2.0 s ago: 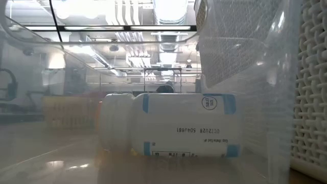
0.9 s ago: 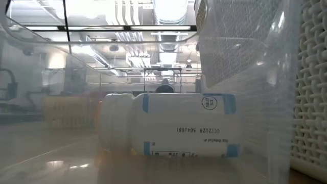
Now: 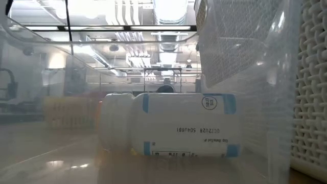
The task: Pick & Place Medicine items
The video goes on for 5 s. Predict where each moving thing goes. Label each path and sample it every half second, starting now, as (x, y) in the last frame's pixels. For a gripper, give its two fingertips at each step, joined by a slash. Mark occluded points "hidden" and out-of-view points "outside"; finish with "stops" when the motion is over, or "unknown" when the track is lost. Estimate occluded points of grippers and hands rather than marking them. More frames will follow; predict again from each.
robot's left gripper: outside outside outside outside outside outside outside outside outside (234, 3)/outside (234, 20)/(238, 17)

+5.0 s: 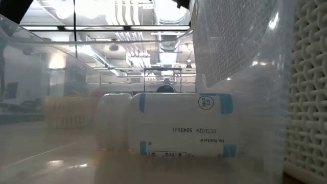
robot's left gripper: (234, 20)/(238, 17) (245, 28)/(249, 23) (256, 15)/(261, 8) outside outside outside outside outside outside outside outside

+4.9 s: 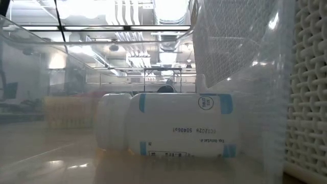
robot's left gripper: outside outside (248, 9)/(250, 6) (249, 29)/(251, 27) (251, 32)/(254, 29) (255, 26)/(257, 24) (234, 8)/(235, 4) (212, 2)/outside outside (140, 10)/(136, 7) (109, 8)/(104, 4)

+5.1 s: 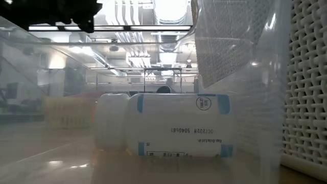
robot's left gripper: (104, 7)/(98, 2) (82, 4)/outside (72, 6)/(64, 0) (75, 22)/(68, 16) (82, 42)/(76, 36) (82, 44)/(77, 39) stops

